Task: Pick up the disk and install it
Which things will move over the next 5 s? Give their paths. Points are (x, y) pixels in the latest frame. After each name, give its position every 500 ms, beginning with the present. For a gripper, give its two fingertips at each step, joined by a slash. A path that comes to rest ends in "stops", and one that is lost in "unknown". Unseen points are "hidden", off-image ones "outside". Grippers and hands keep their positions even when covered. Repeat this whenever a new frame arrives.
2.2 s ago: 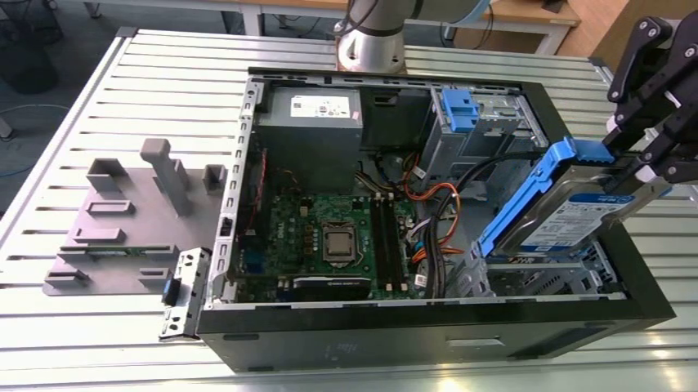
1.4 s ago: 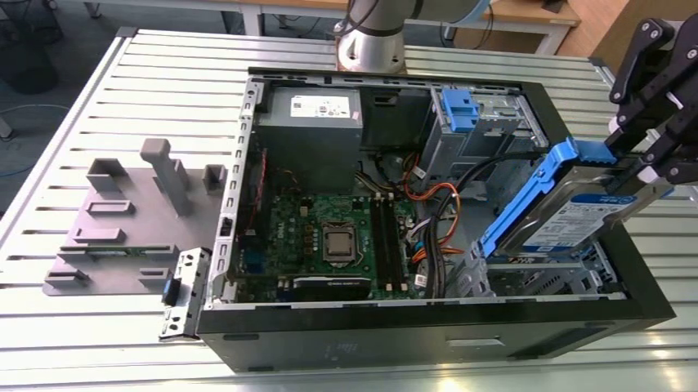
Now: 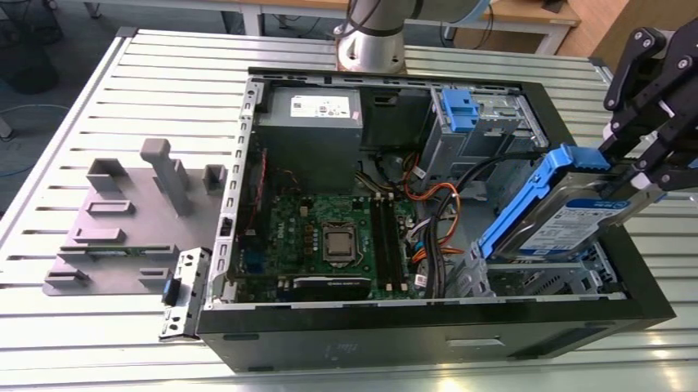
hard disk in blue caddy: (567, 208) (564, 211) (558, 217) (554, 221) (549, 226) (545, 231) (541, 235) (537, 241) (534, 245) (531, 249) (529, 252)
gripper: (595, 169)/(609, 193) (592, 171)/(605, 196) (586, 178)/(599, 203) (580, 185)/(592, 209) (574, 192)/(586, 215) (568, 198)/(580, 222) (563, 204)/(574, 228) (558, 211)/(569, 234) (554, 218)/(564, 241) (550, 224)/(559, 247) (545, 230)/(555, 253)

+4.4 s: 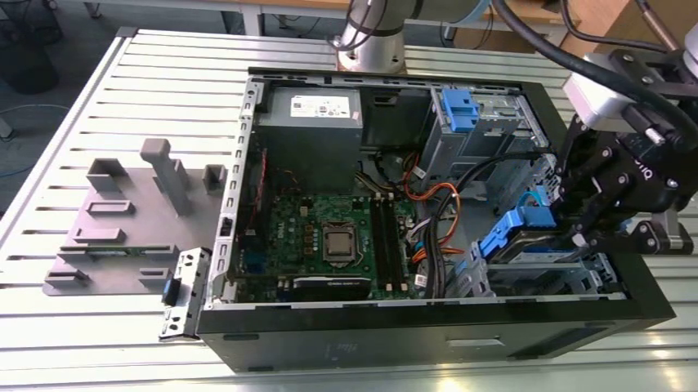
hard disk in blue caddy: (531, 248) (529, 251) (527, 255) (525, 258) (525, 259) (521, 265) stops
gripper: (550, 223)/(560, 246) (546, 229)/(555, 252) (542, 235)/(551, 258) (538, 240)/(547, 262) (538, 240)/(547, 263) (537, 237)/(548, 266) (537, 237)/(548, 266) (537, 236)/(548, 265) (537, 236)/(548, 265) (537, 235)/(548, 264) (536, 231)/(546, 260)

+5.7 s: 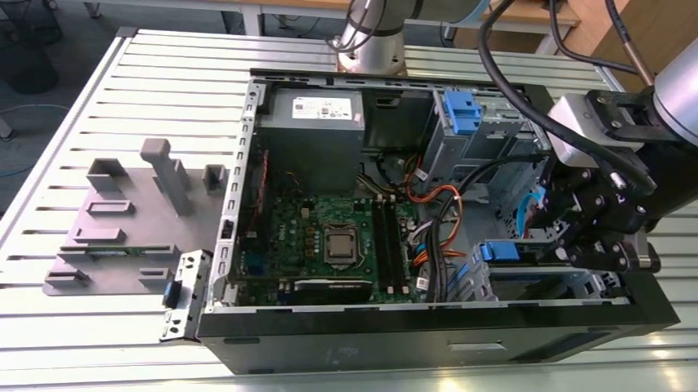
gripper: (535, 228)/(545, 256) (535, 227)/(545, 256) (535, 227)/(545, 256) (535, 227)/(545, 256) (539, 223)/(549, 252) (546, 215)/(557, 245) (544, 211)/(555, 241) (541, 205)/(552, 233) (548, 203)/(558, 231) (546, 206)/(556, 234) (544, 209)/(554, 236)

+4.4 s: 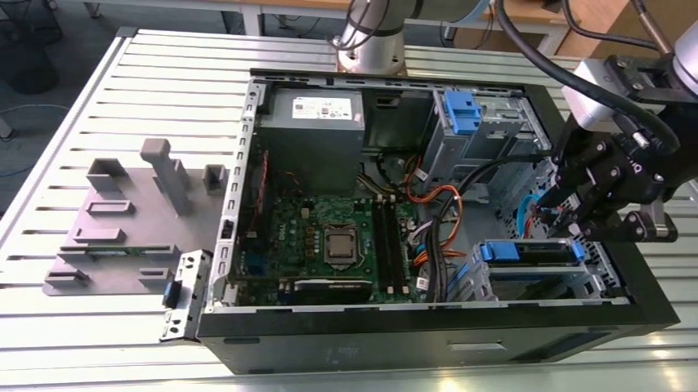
gripper: (546, 206)/(557, 234) (544, 208)/(555, 236) (543, 210)/(554, 237) (543, 210)/(554, 237) (544, 215)/(551, 233) (547, 221)/(548, 226) (546, 221)/(548, 226) (546, 221)/(548, 227) (545, 223)/(547, 229) (543, 228)/(545, 233) (544, 231)/(545, 236)

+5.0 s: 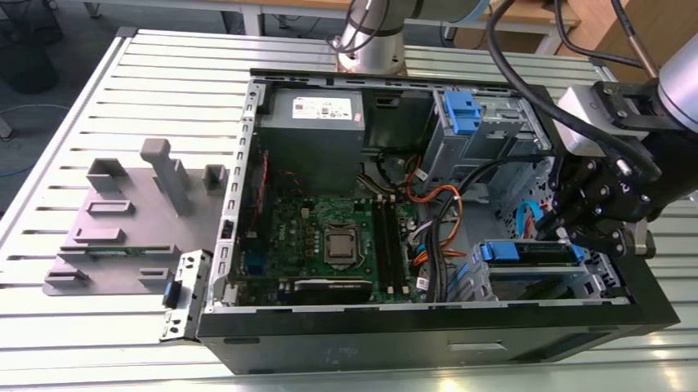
gripper: (544, 231)/(545, 236) (544, 235)/(546, 240) (543, 236)/(545, 241) (541, 237)/(543, 242) (540, 238)/(542, 243) (539, 238)/(541, 243) (538, 239)/(540, 245) stops

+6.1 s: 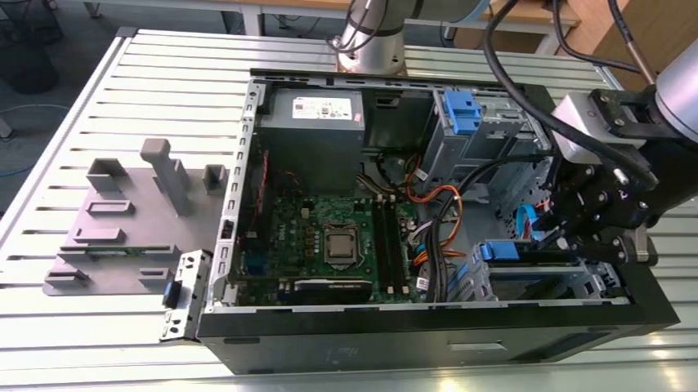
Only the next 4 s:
gripper: (539, 230)/(545, 248) (543, 227)/(549, 244) (544, 227)/(551, 244) (546, 227)/(553, 244) (547, 226)/(553, 243) (547, 226)/(554, 243) (548, 226)/(554, 243) (551, 222)/(558, 240) (550, 218)/(556, 236)

